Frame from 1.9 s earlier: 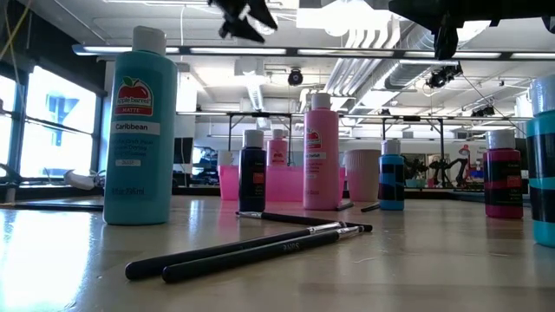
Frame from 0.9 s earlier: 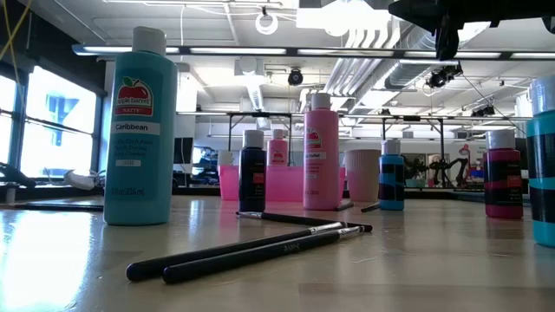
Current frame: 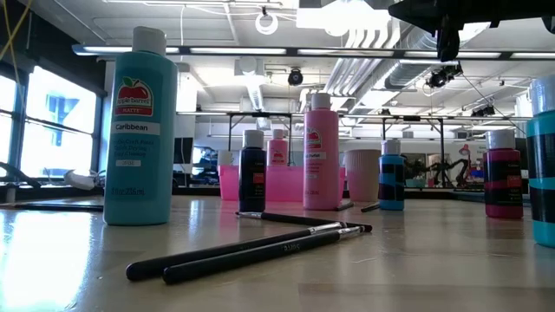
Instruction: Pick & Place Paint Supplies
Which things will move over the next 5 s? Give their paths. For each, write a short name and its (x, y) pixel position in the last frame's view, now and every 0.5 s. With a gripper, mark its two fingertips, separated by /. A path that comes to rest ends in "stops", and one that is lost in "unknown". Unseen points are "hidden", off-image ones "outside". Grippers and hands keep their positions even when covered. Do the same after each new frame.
robot's right gripper: (389, 11)/(389, 11) (389, 10)/(389, 10) outside outside outside outside outside outside outside outside outside

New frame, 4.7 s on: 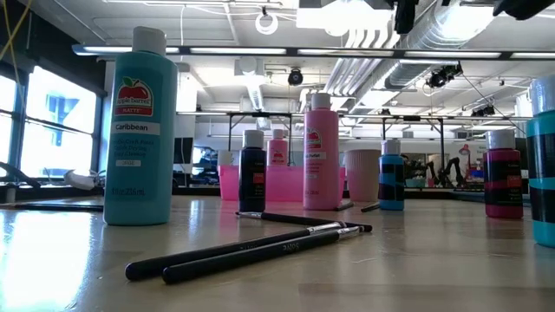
robot's right gripper: outside outside (315, 5)/(315, 5) (304, 39)/(304, 39) (308, 46)/(308, 46) (337, 17)/(337, 17) (341, 19)/(341, 19) (339, 15)/(339, 15) (335, 18)/(335, 24) (321, 12)/(321, 30) (315, 46)/(315, 68)

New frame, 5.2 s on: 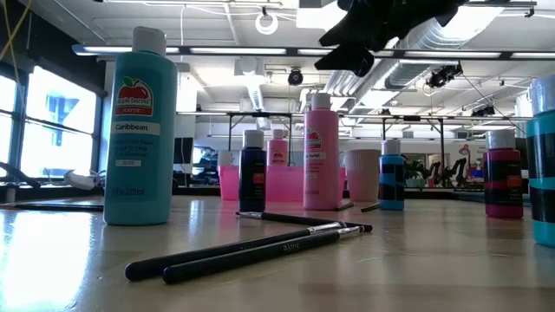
robot's right gripper: (320, 44)/(316, 67) (314, 76)/(311, 96) (316, 83)/(314, 101) (315, 90)/(314, 107) (315, 95)/(314, 111) (316, 100)/(316, 112) (317, 104)/(317, 111) stops

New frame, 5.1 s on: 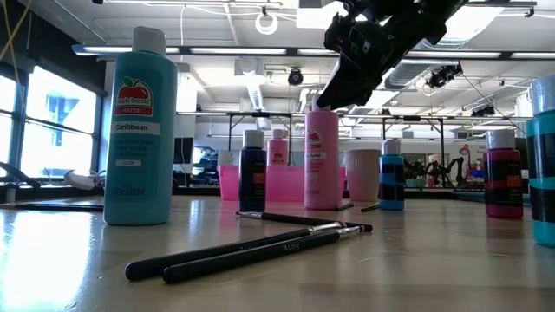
pink paint bottle: (322, 153) (322, 153) (322, 153) (321, 153) (320, 152) (318, 149) (316, 147) (317, 118) (312, 70) (308, 84) (308, 113)
robot's right gripper: (317, 104)/(317, 111) (317, 105)/(317, 111) (317, 104)/(317, 111) (316, 104)/(317, 110) (316, 103)/(316, 109) (315, 102)/(315, 108) (312, 98)/(313, 105) (319, 70)/(320, 78) (315, 21)/(317, 28) (312, 50)/(316, 55) (306, 87)/(311, 91)

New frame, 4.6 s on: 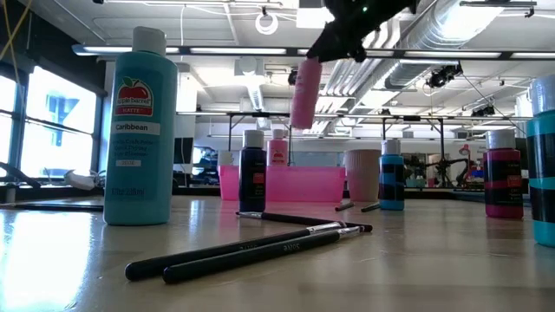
pink paint bottle: (307, 90) (308, 118) (310, 146) (309, 158) (308, 165) stops
robot's right gripper: (307, 59)/(311, 63) (305, 92)/(310, 95) (306, 113)/(311, 115) (305, 126)/(310, 128) (303, 132)/(309, 134) (305, 133)/(312, 134) (310, 118)/(318, 121) (316, 54)/(320, 64) (334, 11)/(336, 26) (352, 7)/(352, 13) outside

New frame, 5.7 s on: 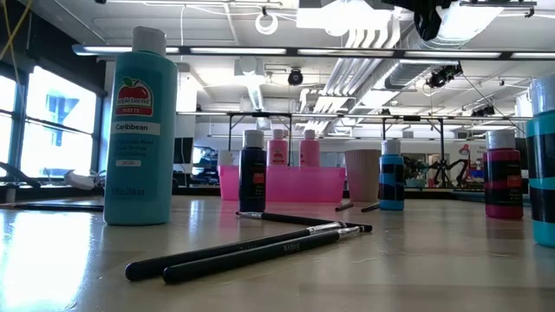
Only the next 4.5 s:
robot's left gripper: outside outside outside outside outside outside outside (176, 15)/outside (174, 36)/outside (177, 55)/(128, 12)
robot's right gripper: outside/(380, 0) (370, 5)/(370, 5) (370, 0)/(370, 0) outside (371, 1)/(371, 1) (370, 6)/(370, 6) (370, 6)/(370, 6) (370, 8)/(370, 8) stops

